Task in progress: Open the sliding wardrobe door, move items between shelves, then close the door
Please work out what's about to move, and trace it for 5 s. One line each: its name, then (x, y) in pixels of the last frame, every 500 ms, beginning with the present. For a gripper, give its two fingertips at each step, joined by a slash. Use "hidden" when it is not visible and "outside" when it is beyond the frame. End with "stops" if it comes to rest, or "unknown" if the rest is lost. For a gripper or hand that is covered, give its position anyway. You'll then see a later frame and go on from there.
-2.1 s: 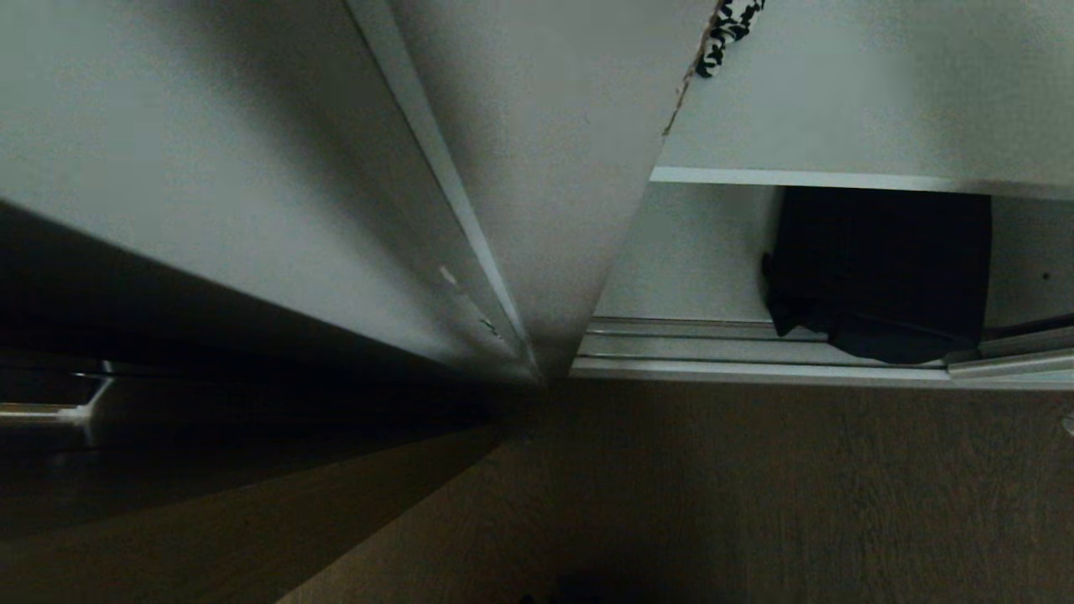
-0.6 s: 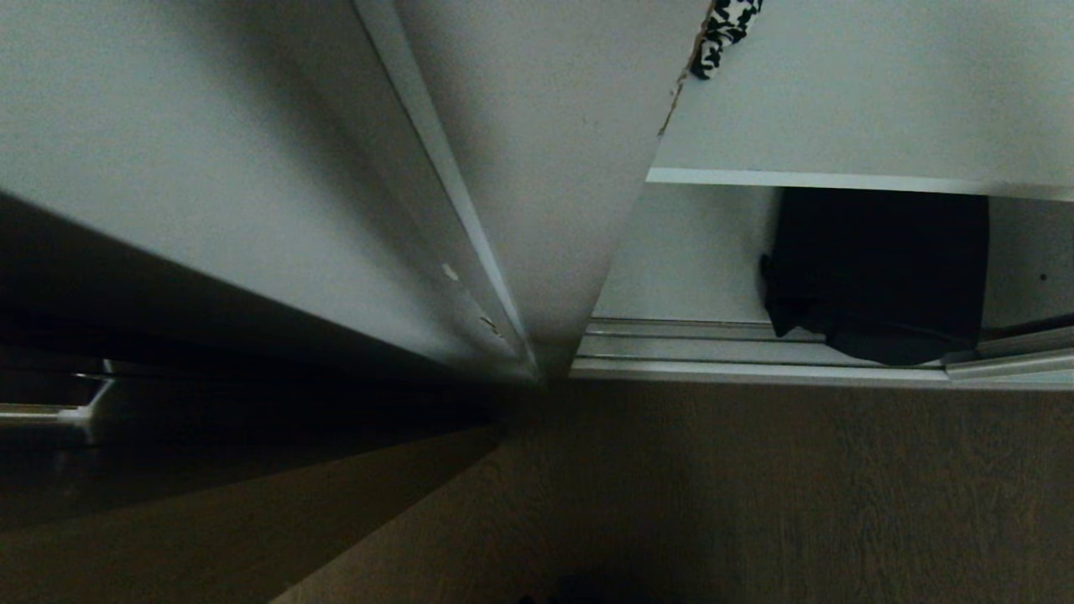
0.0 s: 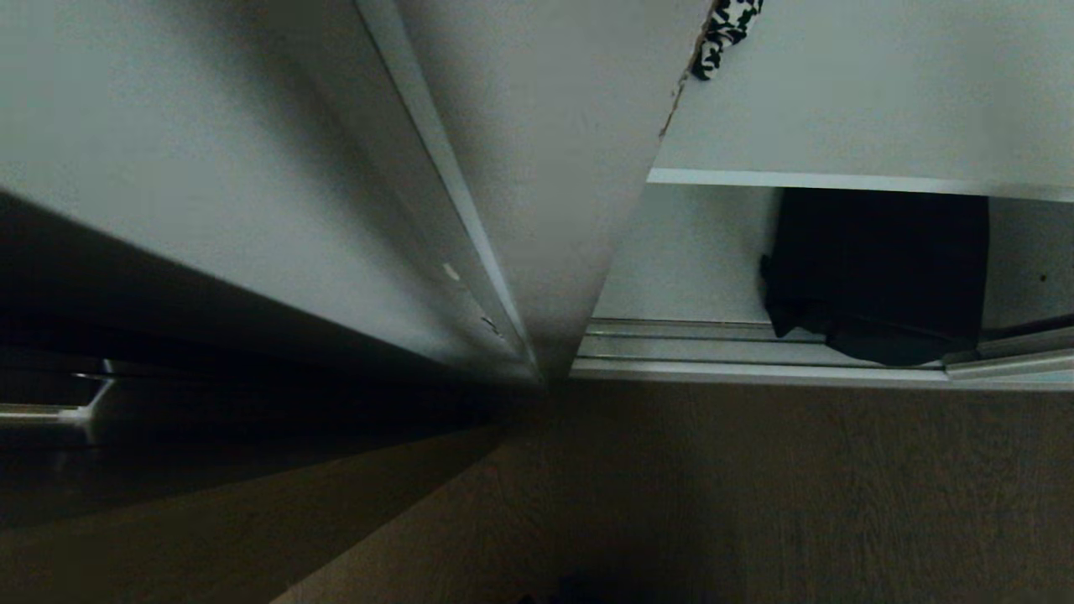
pale blue sliding wardrobe door: (1027, 366) (1027, 366) (1027, 366) (1027, 366) (1027, 366) (1027, 366) (1017, 367) (1004, 369) (986, 371) (965, 369) (954, 365)
black fabric bag: (879, 267) (879, 267) (879, 267) (879, 267) (879, 267) (879, 267) (850, 267) (814, 268) (764, 270) (707, 273) (680, 275)

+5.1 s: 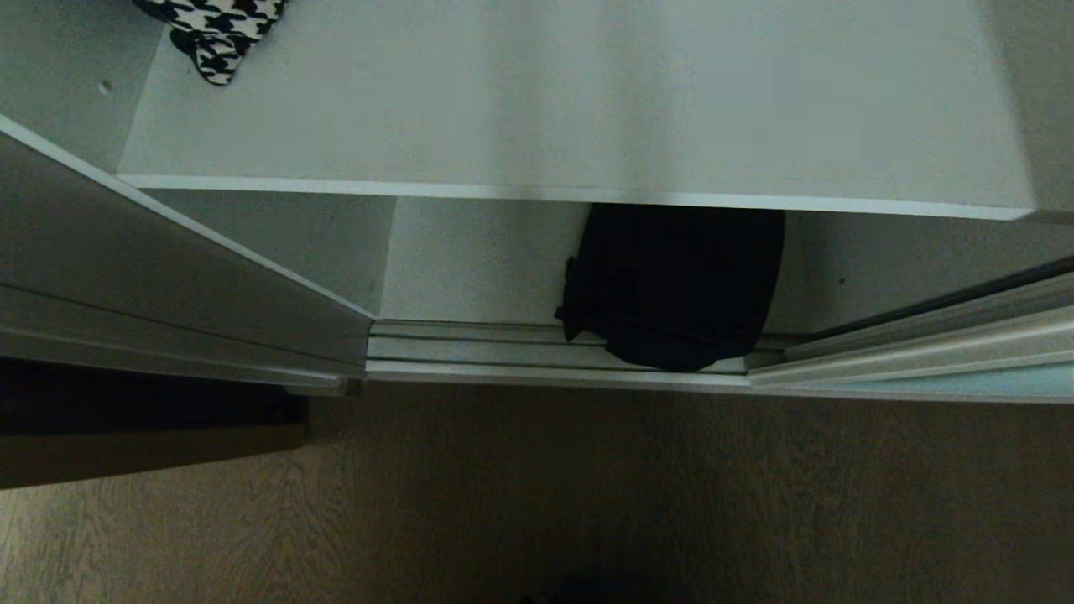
pale blue sliding wardrobe door: (953, 364) (954, 363) (957, 361) (957, 363) (956, 354) (954, 334) (947, 313) (936, 304) (933, 304) (921, 268) (918, 265)
black fabric bag: (676, 275) (671, 288) (660, 310) (653, 336) (648, 363) (642, 386) (639, 411) (636, 437) (634, 441) (629, 414) (629, 411)

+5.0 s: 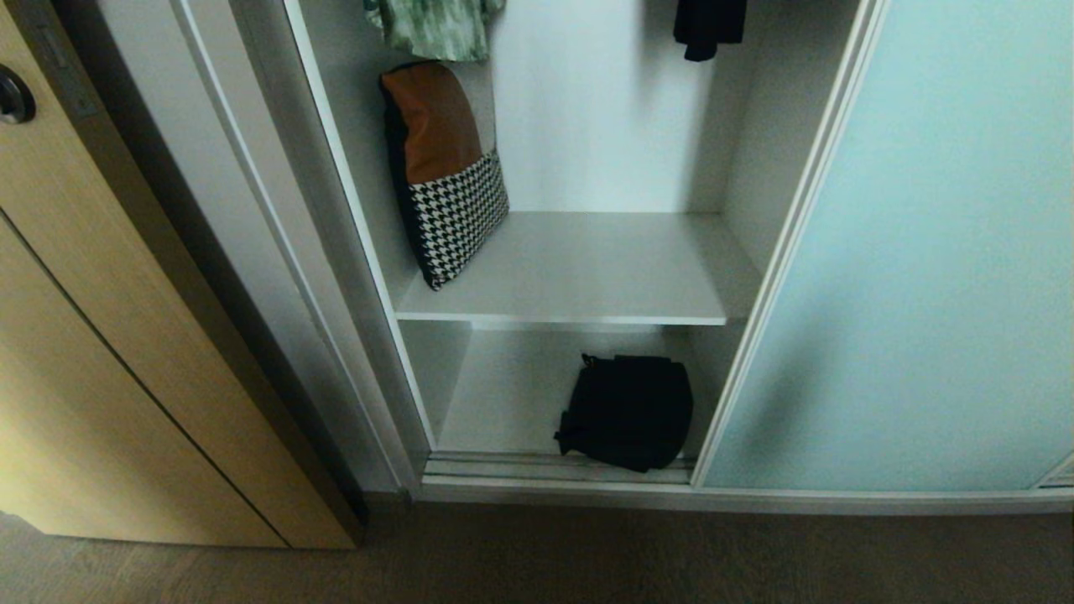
robot's right gripper: outside outside outside outside outside (982, 108)/(983, 109) (918, 119)/(918, 121) (880, 131)/(881, 133) (865, 136)/(866, 137) (867, 141)/(868, 142) (855, 155)/(855, 156)

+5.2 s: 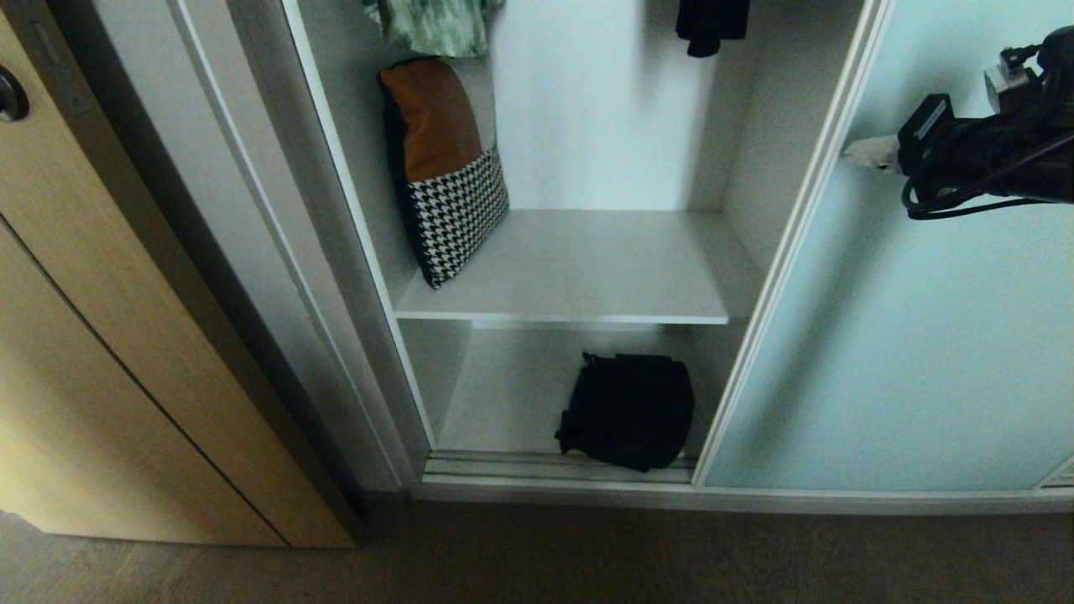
robot's right gripper: (853, 154)/(853, 155) (850, 164)/(851, 165) (836, 168)/(836, 169) (783, 173)/(783, 174) (765, 176)/(766, 177) (875, 134)/(876, 135) (873, 147)/(873, 148) (860, 165)/(861, 166) (845, 181)/(845, 183) (833, 195)/(833, 196) (821, 208)/(822, 209)

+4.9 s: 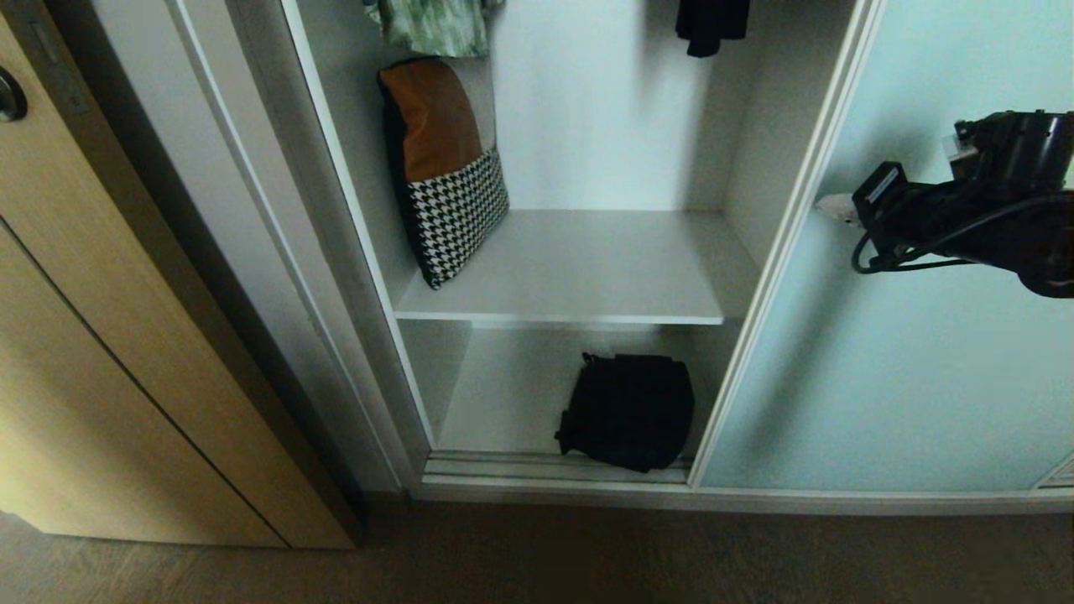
pale blue sliding wardrobe door: (915, 265) (912, 264) (904, 261) (884, 253) (865, 246) (856, 243) stops
robot's right gripper: (824, 204)/(825, 205) (815, 205)/(815, 206) (795, 209)/(796, 210) (726, 219)/(727, 219) (668, 222)/(669, 222) (742, 150)/(742, 152) outside outside outside outside outside

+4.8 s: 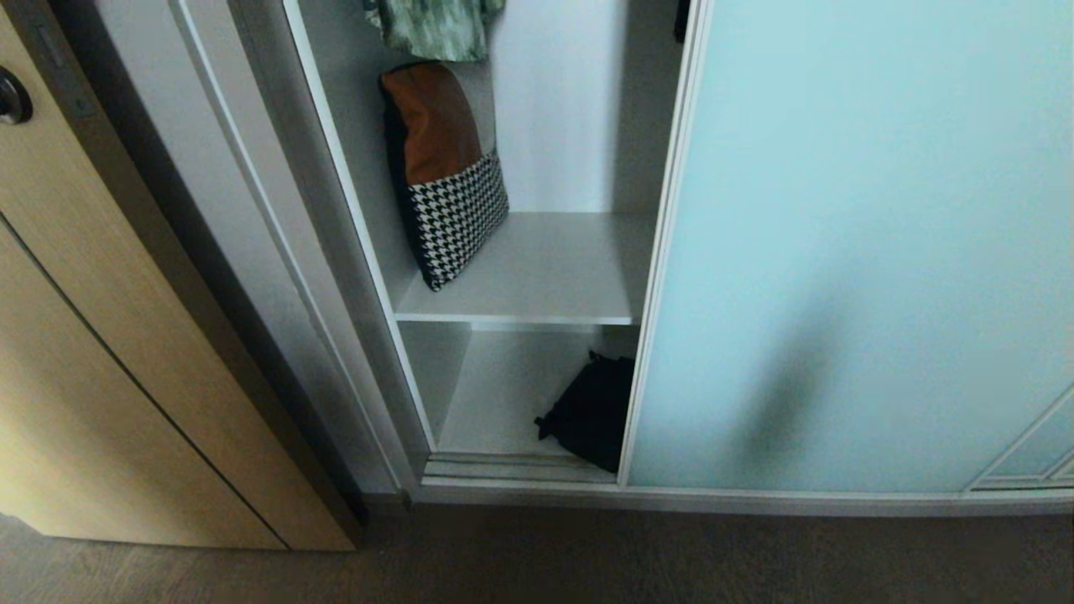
robot's left gripper: outside outside outside outside (115, 188)/(116, 188) (455, 151)/(456, 151) (592, 183)/(593, 183) (634, 224)/(635, 223) (667, 262)/(668, 262) (663, 297)/(664, 297) (656, 321)/(657, 321)

